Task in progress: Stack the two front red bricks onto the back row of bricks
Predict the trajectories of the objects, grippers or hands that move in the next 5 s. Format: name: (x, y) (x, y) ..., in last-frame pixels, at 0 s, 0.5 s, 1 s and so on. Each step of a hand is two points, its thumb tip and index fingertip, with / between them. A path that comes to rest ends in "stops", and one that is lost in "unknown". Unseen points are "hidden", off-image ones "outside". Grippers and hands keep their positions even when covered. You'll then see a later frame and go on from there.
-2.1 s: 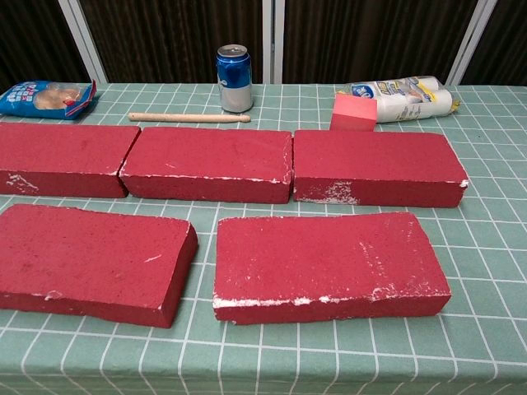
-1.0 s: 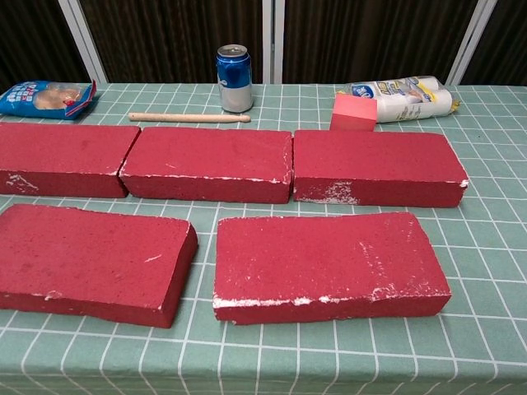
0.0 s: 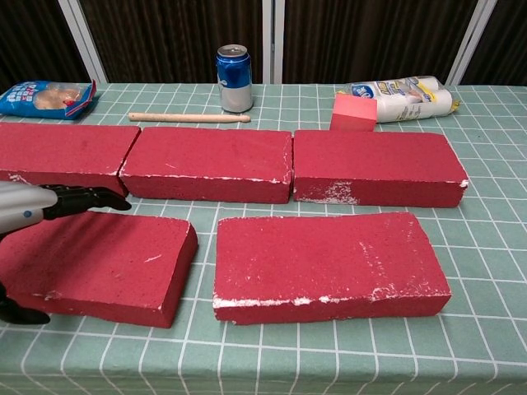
red brick: (80, 264) (80, 264) (82, 262) (86, 245) (94, 162) (114, 132) (122, 138) (118, 138) stops
left robot hand: (48, 319)/(130, 207) (73, 315)/(147, 211) (85, 309)/(154, 209) (91, 290)/(157, 190) (103, 200)/(161, 109) (133, 160)/(178, 91) (139, 163)/(183, 101) (133, 163)/(181, 102) stops

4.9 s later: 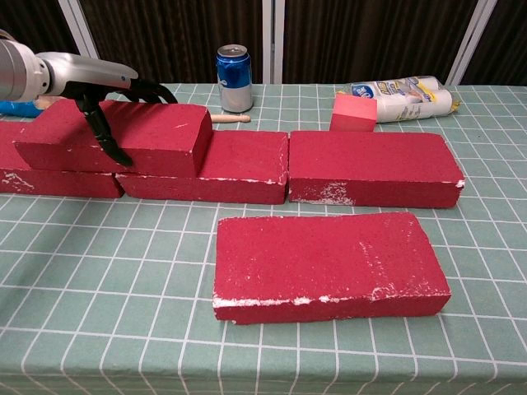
red brick with white chipped edge: (329, 267) (329, 267) (329, 267) (329, 267) (329, 267) (329, 267) (328, 266) (327, 265) (323, 261) (324, 242) (329, 167)
left robot hand: (132, 164)/(177, 103) (129, 167)/(175, 101) (125, 157)/(175, 91) (51, 125)/(109, 36) outside outside outside outside outside outside outside
right robot hand: outside outside outside outside (525, 267)/(484, 136) (499, 313)/(397, 184) (401, 311)/(321, 201) (369, 309)/(299, 208) (355, 308)/(291, 206) (355, 288)/(295, 182) (358, 214)/(305, 107)

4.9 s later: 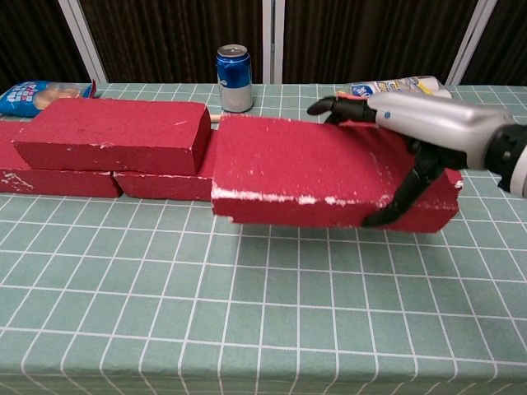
red brick: (114, 136) (114, 136) (114, 136) (114, 136) (114, 136) (112, 136) (110, 136) (108, 136) (106, 136) stops
red brick with white chipped edge: (333, 174) (314, 139) (297, 125) (291, 137) (290, 140) (287, 142) (284, 141) (282, 142) stops
right robot hand: (363, 223)/(308, 112) (339, 178)/(295, 89) (319, 158)/(282, 83) (312, 167)/(277, 96) (311, 170)/(275, 101) (308, 171)/(273, 103) (305, 170)/(270, 102) (302, 171)/(268, 104) (300, 170)/(266, 102) stops

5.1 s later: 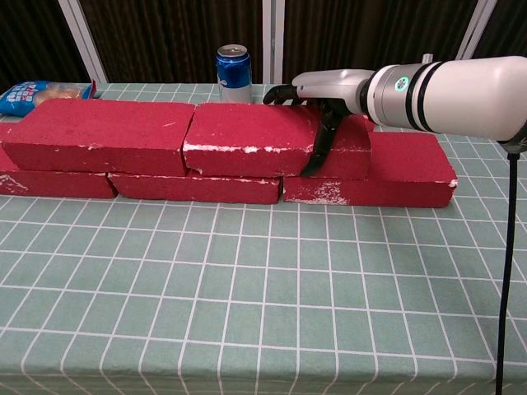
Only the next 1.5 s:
right robot hand: (301, 174)/(263, 102) (330, 155)/(291, 73) (441, 114)/(395, 10) outside

